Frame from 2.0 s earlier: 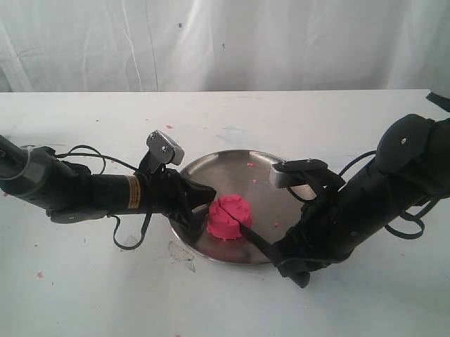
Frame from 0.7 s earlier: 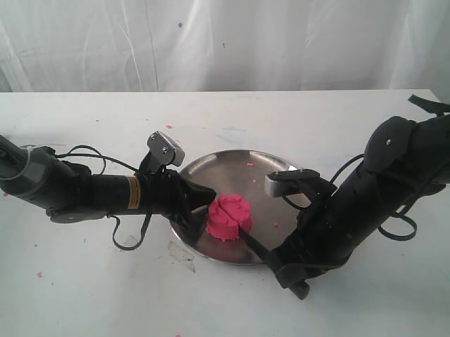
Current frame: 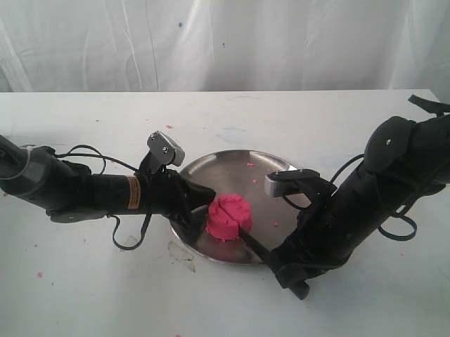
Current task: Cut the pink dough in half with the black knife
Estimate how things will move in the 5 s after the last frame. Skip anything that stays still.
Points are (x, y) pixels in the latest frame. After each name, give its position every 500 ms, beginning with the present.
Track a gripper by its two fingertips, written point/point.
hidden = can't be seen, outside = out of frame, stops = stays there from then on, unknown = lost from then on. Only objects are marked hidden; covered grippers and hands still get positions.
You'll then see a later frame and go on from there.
black knife: (258, 249) (258, 249) (258, 249) (258, 249) (258, 249) (270, 238) (279, 230) (274, 237) (268, 244) (274, 229) (298, 181)
larger pink dough half: (236, 213) (236, 213) (236, 213) (236, 213) (236, 213) (249, 205) (259, 199) stops
robot's left gripper: (214, 198)/(215, 199) (212, 198)/(213, 199) (179, 98)/(181, 99) (160, 131)/(161, 132) outside outside outside outside outside outside outside
robot's right gripper: (279, 283)/(289, 279) (279, 283)/(289, 279) (279, 283)/(289, 279) (279, 283)/(289, 279) (279, 283)/(289, 279) (288, 278)/(299, 274) (295, 261)/(306, 258) (293, 268)/(304, 264) (289, 281)/(301, 277) (278, 289)/(288, 284) (278, 245)/(289, 240)

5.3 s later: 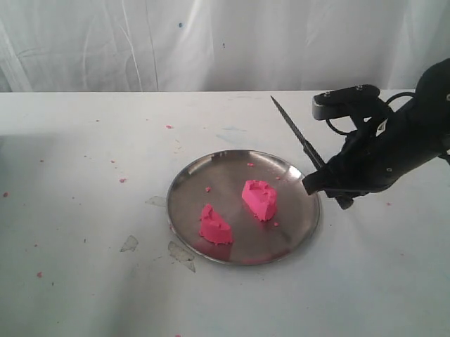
black knife: (311, 153) (305, 197) (299, 208) (299, 214) (296, 211) stops
robot's right gripper: (322, 194)/(334, 190) (316, 228)/(328, 225) (311, 237)/(322, 235) (312, 249)/(323, 246) (308, 243)/(319, 240) (307, 240)/(318, 237) (302, 236)/(320, 232) (310, 187)/(319, 185) (389, 123)/(389, 123) (436, 148)/(436, 148) outside

